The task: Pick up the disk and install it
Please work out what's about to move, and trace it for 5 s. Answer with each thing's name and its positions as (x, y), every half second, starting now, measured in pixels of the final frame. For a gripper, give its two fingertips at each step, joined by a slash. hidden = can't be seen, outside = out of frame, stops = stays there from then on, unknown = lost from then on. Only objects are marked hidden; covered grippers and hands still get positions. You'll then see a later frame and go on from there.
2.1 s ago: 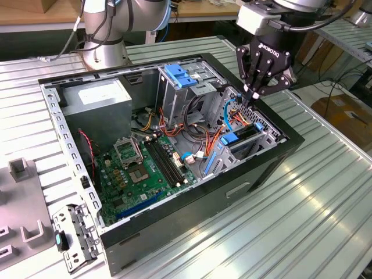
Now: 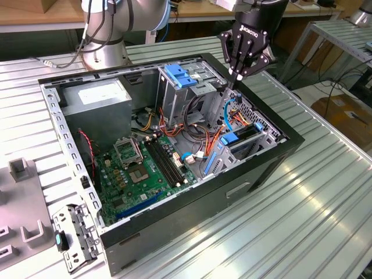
gripper: (234, 87)/(235, 87) (236, 88)/(236, 88) (240, 90)/(240, 90) (239, 92)/(239, 92) (235, 92)/(240, 95) (233, 92)/(241, 98) (233, 94)/(241, 99) (236, 97)/(239, 99) (238, 99)/(238, 99) (237, 100)/(239, 102) (236, 102)/(239, 104)

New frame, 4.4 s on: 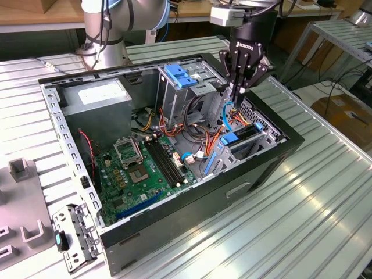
gripper: (237, 100)/(239, 101) (236, 102)/(239, 104) (235, 103)/(240, 106) (237, 104)/(239, 105) (236, 105)/(238, 106) (235, 105)/(237, 106) (236, 106)/(238, 107) (238, 110)/(240, 111) (242, 114)/(244, 116) (244, 118)/(246, 120) (243, 119)/(245, 121)

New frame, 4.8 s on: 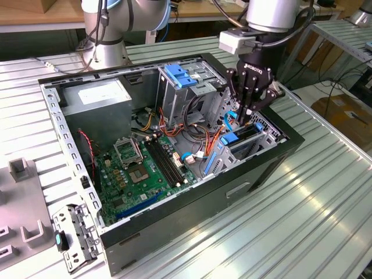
gripper: (243, 119)/(245, 120) (244, 120)/(246, 122) (245, 123)/(247, 124) (246, 124)/(248, 126) (244, 123)/(246, 124) (243, 123)/(245, 124) (244, 124)/(246, 125) (244, 124)/(246, 126) stops

